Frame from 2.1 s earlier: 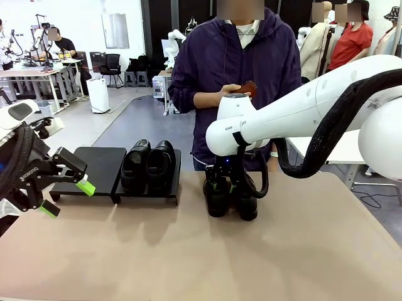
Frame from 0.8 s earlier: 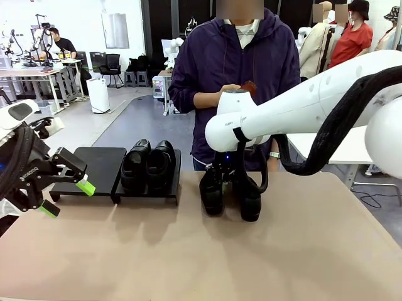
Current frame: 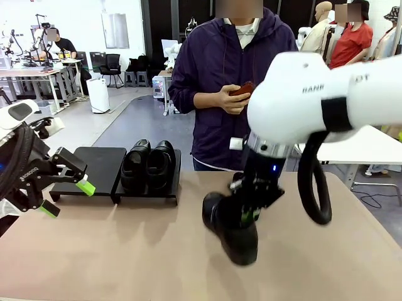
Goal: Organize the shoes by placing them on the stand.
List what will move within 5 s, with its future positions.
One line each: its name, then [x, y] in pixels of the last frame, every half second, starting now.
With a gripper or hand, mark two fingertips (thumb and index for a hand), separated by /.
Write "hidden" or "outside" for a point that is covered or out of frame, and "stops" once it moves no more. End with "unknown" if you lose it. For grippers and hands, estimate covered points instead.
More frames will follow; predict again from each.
black leather shoe: [231, 228] [195, 255] [175, 252] [173, 250] [176, 253] [181, 253] stops
robot's right gripper: [249, 215]/[247, 215] [215, 254]/[214, 253] [189, 249]/[188, 249] [187, 248]/[186, 248] [190, 250]/[183, 248] [202, 241]/[178, 236] [264, 201]/[230, 198] [339, 163]/[314, 155] [361, 183]/[340, 169] [364, 199]/[342, 187] [365, 197]/[343, 185]

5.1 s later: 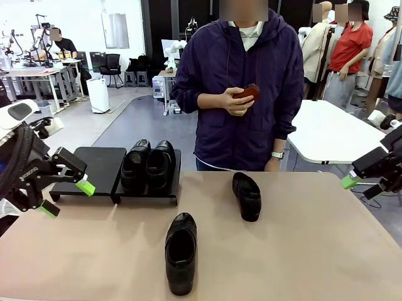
robot's left gripper: [89, 193]/[56, 212] [89, 193]/[56, 212] [161, 215]/[119, 232] [223, 209]/[187, 212] [218, 207]/[184, 209] [219, 221]/[184, 222] [215, 249]/[179, 250] [218, 244]/[184, 248] [213, 251]/[181, 253] [211, 251]/[191, 253] [199, 253]/[194, 253]

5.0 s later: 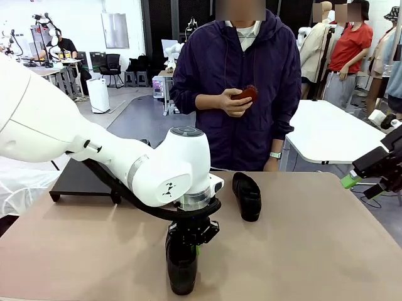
black leather shoe: [182, 253] [183, 243] [173, 203] [159, 190] [148, 186] [68, 157] [33, 169] [35, 169] [41, 158] [64, 158] [72, 158]
robot's left gripper: [199, 253]/[194, 253] [198, 241]/[197, 241] [196, 199]/[194, 199] [179, 187]/[177, 186] [183, 186]/[181, 186] [81, 156]/[79, 156] [38, 168]/[37, 168] [40, 171]/[39, 171] [47, 157]/[46, 157] [76, 158]/[75, 158] [79, 157]/[78, 157]

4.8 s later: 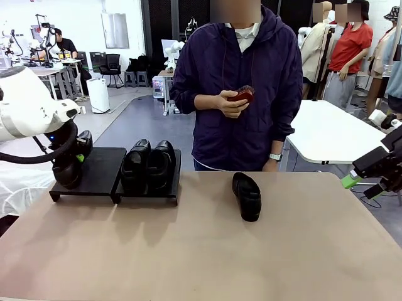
robot's left gripper: [80, 159]/[79, 159] [78, 156]/[77, 156] [79, 158]/[77, 158] [84, 155]/[72, 154] [90, 145]/[67, 142] [68, 145]/[51, 143] [35, 151]/[18, 154] [38, 163]/[26, 175] [33, 158]/[21, 169] stops
robot's right gripper: [365, 196]/[343, 184] [365, 196]/[343, 184] [365, 196]/[343, 184] [365, 196]/[343, 184] [365, 196]/[343, 184] [365, 197]/[343, 185] [365, 197]/[343, 185] [365, 196]/[343, 184] [365, 196]/[343, 184] [365, 196]/[343, 184] [345, 187]/[320, 179]

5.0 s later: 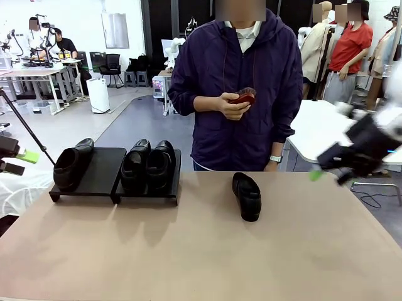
black leather shoe: [247, 196] [247, 196] [247, 196] [247, 196] [247, 196] [247, 196] [247, 196] [247, 196] [248, 196] [257, 190] [286, 194]
robot's right gripper: [345, 187]/[320, 179] [258, 182]/[228, 184] [256, 185]/[227, 189] [252, 184]/[225, 186] [243, 186]/[218, 187] [250, 190]/[225, 191] [250, 192]/[227, 194] [245, 195]/[234, 196] [241, 196]/[240, 196] [246, 188]/[246, 188] [283, 187]/[282, 187]

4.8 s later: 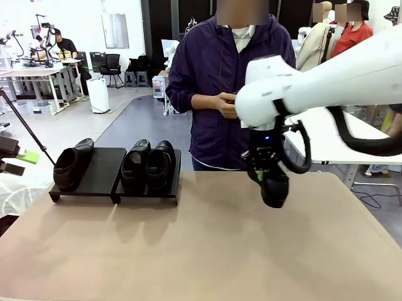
black leather shoe: [269, 182] [311, 212] [317, 219] [291, 247] [222, 271] [211, 256] [201, 246] [197, 251] stops
brown shoe brush: [239, 98] [238, 98] [237, 98] [237, 98] [236, 100] [238, 100] [240, 99] [244, 96] [246, 91] [244, 89] [240, 91]
hand on the left: [236, 97]/[245, 103] [235, 97]/[244, 104] [234, 97]/[244, 104] [233, 97]/[242, 104] [232, 98]/[242, 106] [234, 98]/[244, 105] [237, 97]/[246, 104] [241, 94]/[250, 101] [244, 90]/[253, 97] [241, 88]/[250, 94] [236, 89]/[246, 96]
robot's right gripper: [265, 179]/[264, 180] [308, 209]/[306, 209] [309, 213]/[307, 213] [284, 237]/[283, 237] [216, 266]/[214, 266] [197, 245]/[196, 245] [191, 244]/[190, 244] [191, 246]/[184, 247] [202, 228]/[177, 230] [296, 208]/[259, 206] outside/[368, 197]

